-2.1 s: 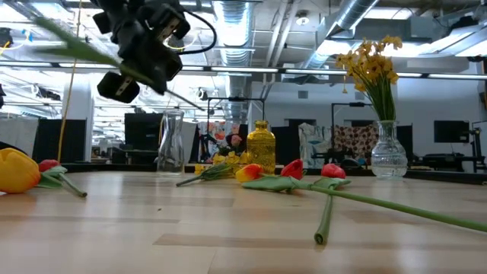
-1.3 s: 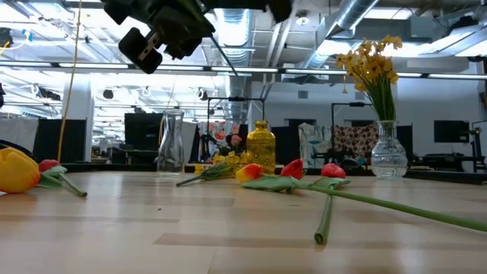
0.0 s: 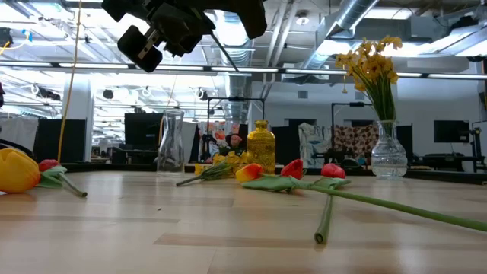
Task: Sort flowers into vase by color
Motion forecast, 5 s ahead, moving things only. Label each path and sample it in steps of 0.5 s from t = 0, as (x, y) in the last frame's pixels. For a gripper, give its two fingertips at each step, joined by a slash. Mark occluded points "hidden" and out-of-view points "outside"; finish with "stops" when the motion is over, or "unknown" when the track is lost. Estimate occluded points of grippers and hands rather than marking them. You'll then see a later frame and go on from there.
yellow-orange tulip: (199, 15) (199, 15) (199, 15) (220, 13) (256, 8) (254, 11) (255, 22) (263, 33) (261, 36) (260, 41) (258, 50)
robot's left gripper: (213, 28)/(214, 28) (214, 30)/(214, 29) (209, 36)/(214, 12) (212, 42)/(215, 17) (188, 19)/outside (167, 16)/outside (163, 40)/(162, 24) (163, 47)/(163, 32) stops
robot's right gripper: (186, 2)/(187, 0) (186, 2)/(187, 0) outside (199, 2)/(200, 1) outside (241, 8)/(242, 9) (255, 45)/(256, 45) (262, 51)/(263, 52) (255, 57)/(256, 57) (256, 53)/(257, 53) (256, 64)/(257, 65)

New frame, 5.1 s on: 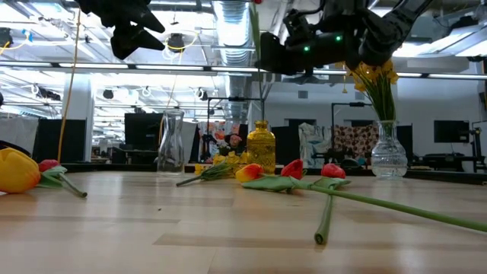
yellow-orange tulip: (257, 52) (259, 58) (258, 66) (260, 87) (264, 87) (263, 86) stops
robot's left gripper: (164, 47)/(164, 33) (164, 47)/(164, 33) (164, 47)/(164, 33) (163, 47)/(164, 33) (144, 55)/(147, 38) (105, 78)/(114, 64) (71, 106)/(89, 96) (49, 141)/(74, 132) (45, 159)/(73, 153) (49, 180)/(77, 175) (67, 179)/(73, 178)
robot's right gripper: (256, 66)/(257, 67) (256, 69)/(258, 70) (254, 72)/(260, 74) (252, 76)/(262, 78) (259, 82)/(271, 85) (271, 58)/(281, 63) (277, 30)/(285, 39) (280, 27)/(285, 36) (280, 28)/(286, 37) (282, 32)/(287, 40) (282, 32)/(287, 41)

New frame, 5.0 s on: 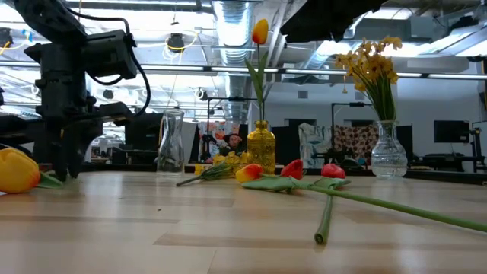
red tulip: (59, 175) (89, 163) (118, 151) (142, 103) (154, 48) (156, 33) (159, 43) (167, 62) (165, 67) (164, 77) (166, 85)
robot's left gripper: (67, 179)/(73, 178) (83, 176)/(83, 176) (128, 159)/(128, 159) (150, 103)/(150, 103) (160, 38)/(160, 38) (155, 22)/(155, 22) (160, 43)/(160, 43) (170, 63)/(171, 62) (167, 67)/(174, 63) (167, 78)/(176, 71) (161, 92)/(169, 88)

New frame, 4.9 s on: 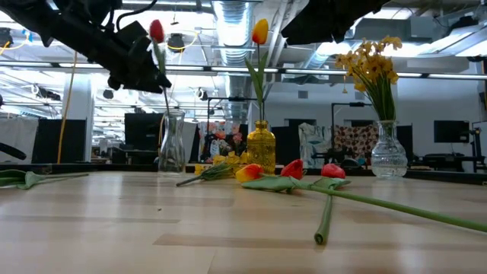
yellow-orange tulip: (259, 85) (259, 85) (259, 85) (259, 85) (259, 85) (259, 85) (259, 85) (259, 85) (268, 85) (302, 83) (307, 82)
yellow daffodil bunch: (219, 169) (219, 169) (219, 169) (219, 169) (219, 169) (219, 169) (219, 169) (220, 169) (229, 171) (240, 169) (225, 167)
yellow glass vase: (261, 148) (261, 148) (261, 148) (261, 148) (261, 148) (261, 148) (261, 148) (261, 148) (268, 149) (298, 149) (303, 149)
robot's left gripper: (162, 91)/(170, 86) (160, 90)/(168, 87) (144, 78)/(149, 70) (133, 80)/(137, 61) (175, 94)/(187, 81) (192, 138)/(210, 134) (202, 157)/(221, 156) (209, 172)/(228, 173) (225, 178)/(234, 178) (231, 179)/(232, 179) (204, 172)/(206, 172)

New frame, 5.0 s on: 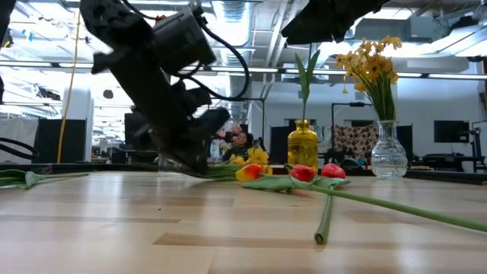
yellow daffodil bunch: (225, 167) (222, 113) (237, 34) (262, 5) hidden hidden hidden hidden hidden hidden hidden
robot's left gripper: (204, 172)/(206, 172) (197, 101)/(198, 100) (212, 30)/(213, 28) outside outside outside outside outside outside outside outside
robot's right gripper: (283, 35)/(288, 43) (282, 5)/(286, 18) outside outside outside outside outside outside outside outside outside

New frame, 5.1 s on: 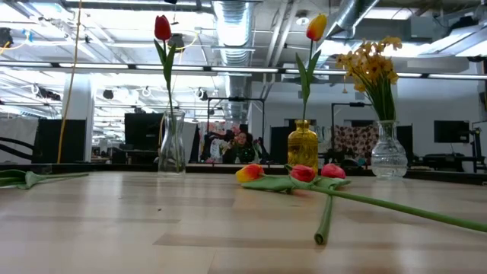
yellow daffodil bunch: hidden (390, 11) (403, 14) (417, 16) (422, 29) (423, 43) (423, 50) (421, 54) (415, 59) (409, 69) (406, 78)
yellow daffodil bunch: (375, 84) (375, 84) (375, 84) (375, 84) (375, 84) (375, 84) (375, 84) (375, 84) (377, 85) (383, 84) (386, 84)
robot's right gripper: outside (378, 8)/(379, 9) (390, 14)/(391, 14) (407, 9)/(408, 10) (412, 31)/(413, 31) (413, 46)/(415, 46) (412, 53)/(414, 53) (410, 54)/(412, 54) (406, 64)/(408, 65) (400, 73)/(403, 73) (400, 81)/(402, 81)

